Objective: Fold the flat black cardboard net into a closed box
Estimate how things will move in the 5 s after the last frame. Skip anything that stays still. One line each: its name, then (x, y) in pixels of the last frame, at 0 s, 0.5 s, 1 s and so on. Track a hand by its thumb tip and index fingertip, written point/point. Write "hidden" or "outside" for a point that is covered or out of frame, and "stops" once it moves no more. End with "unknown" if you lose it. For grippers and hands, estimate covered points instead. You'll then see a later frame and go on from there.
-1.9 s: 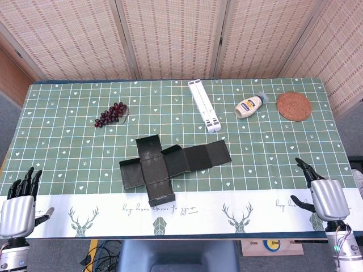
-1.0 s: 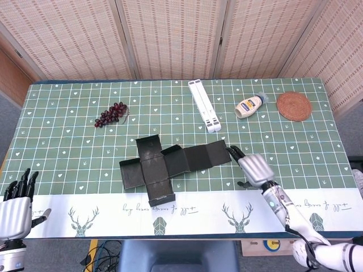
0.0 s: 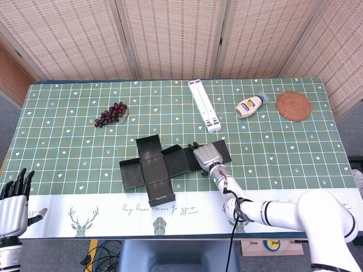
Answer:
black cardboard box net: (169, 166) (169, 166) (167, 168) (166, 169) (166, 170) (166, 170) (168, 171) (167, 172) (167, 172) (166, 175) (166, 178)
left hand: (46, 209)/(33, 171) (47, 207)/(35, 169) (69, 187)/(66, 155) (92, 183)/(95, 150) (108, 181)/(113, 148) (115, 182)/(121, 148) (121, 184)/(125, 147) (132, 188)/(134, 148) (142, 190)/(142, 152) (145, 195)/(144, 157) (145, 199)/(143, 159)
right hand: (202, 173)/(188, 145) (199, 173)/(185, 146) (197, 174)/(184, 147) (197, 175)/(183, 148) (197, 176)/(183, 149) (197, 176)/(183, 150) (196, 176)/(183, 150) (193, 175)/(177, 150) (187, 174)/(170, 151) (182, 175)/(165, 154) (178, 178)/(160, 158)

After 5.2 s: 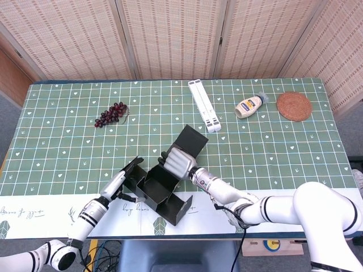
black cardboard box net: (166, 178) (165, 178) (165, 177) (164, 177) (164, 176) (160, 175) (160, 174) (159, 173) (159, 173) (150, 168) (135, 158)
left hand: (145, 199)/(143, 159) (146, 199)/(145, 161) (147, 201)/(149, 165) (148, 203)/(151, 166) (150, 204)/(150, 169) (151, 204)/(147, 170) (151, 203)/(145, 171) (152, 202)/(144, 172) (151, 202)/(144, 172) (142, 196)/(133, 166) (129, 186)/(119, 157)
right hand: (177, 179)/(159, 160) (175, 180)/(157, 161) (173, 181)/(154, 164) (171, 181)/(152, 165) (169, 181)/(150, 165) (166, 180)/(146, 165) (164, 179)/(144, 165) (164, 178)/(141, 163) (166, 179)/(141, 163) (179, 176)/(153, 151) (196, 174)/(176, 145)

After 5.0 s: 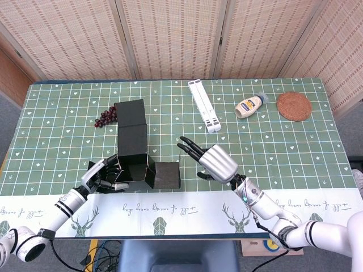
black cardboard box net: (134, 158) (133, 155) (133, 158) (137, 163) (143, 168) (148, 171) (149, 171) stops
left hand: (128, 186)/(118, 156) (125, 183)/(116, 153) (125, 187)/(117, 156) (131, 194)/(124, 161) (138, 199)/(133, 167) (142, 202)/(138, 168) (143, 202)/(140, 167) stops
right hand: (197, 174)/(177, 144) (183, 177)/(167, 147) (169, 180)/(150, 154) (158, 185)/(136, 165) (153, 191)/(133, 177) (155, 194)/(136, 183) (157, 196)/(139, 186) (157, 196)/(142, 187) (158, 197)/(145, 189) (158, 198)/(148, 191) (158, 197)/(151, 191)

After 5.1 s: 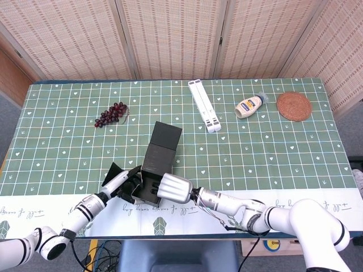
black cardboard box net: (151, 170) (155, 166) (155, 166) (150, 165) (141, 164) (140, 164) (139, 165) (138, 163) (145, 149) (151, 139) (154, 136)
left hand: (144, 202)/(142, 167) (142, 200)/(144, 163) (133, 196)/(132, 156) (125, 196)/(122, 154) (121, 197)/(119, 155) (119, 197)/(116, 154) (116, 197)/(112, 154) (109, 192)/(102, 150) (88, 178)/(72, 138) (91, 172)/(70, 134) (103, 171)/(83, 133)
right hand: (158, 197)/(151, 191) (164, 192)/(144, 180) (181, 184)/(162, 171) (184, 176)/(164, 159) (172, 174)/(153, 151) (172, 189)/(158, 155) (163, 194)/(157, 158) (158, 190)/(157, 156) (164, 177)/(167, 146) (168, 172)/(174, 139) (169, 170)/(177, 137)

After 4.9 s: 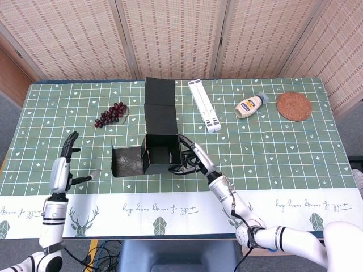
black cardboard box net: (154, 135) (151, 141) (146, 149) (145, 155) (146, 158) (145, 159) (146, 162) (147, 165) stops
left hand: (100, 169)/(78, 133) (116, 176)/(100, 131) (123, 179)/(112, 139) (131, 188)/(131, 153) (134, 188)/(139, 160) (131, 187)/(136, 162) (135, 191)/(140, 170) (140, 195)/(146, 177) (140, 196)/(145, 181) (141, 198)/(145, 184) (143, 199)/(147, 187)
right hand: (170, 169)/(178, 137) (166, 175)/(173, 141) (162, 182)/(166, 149) (160, 187)/(162, 156) (160, 189)/(161, 158) (161, 189)/(162, 159) (163, 192)/(162, 161) (165, 196)/(163, 165) stops

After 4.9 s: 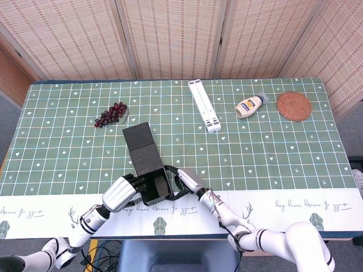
black cardboard box net: (149, 167) (148, 167) (150, 167) (150, 167) (149, 164) (152, 154) stops
left hand: (142, 199)/(146, 186) (144, 200)/(151, 189) (147, 202)/(155, 190) (147, 202)/(156, 191) (144, 197)/(155, 185) (134, 192)/(142, 173) (119, 185)/(128, 162) (124, 193)/(123, 154) (135, 195)/(134, 157) (143, 193)/(137, 157) (149, 190)/(139, 158)
right hand: (166, 198)/(164, 167) (165, 198)/(163, 167) (167, 198)/(165, 167) (167, 198)/(165, 167) (166, 197)/(164, 165) (165, 186)/(167, 155) (162, 188)/(165, 154) (170, 189)/(168, 151) (182, 175)/(182, 132) (189, 172)/(188, 128) (193, 173)/(193, 131)

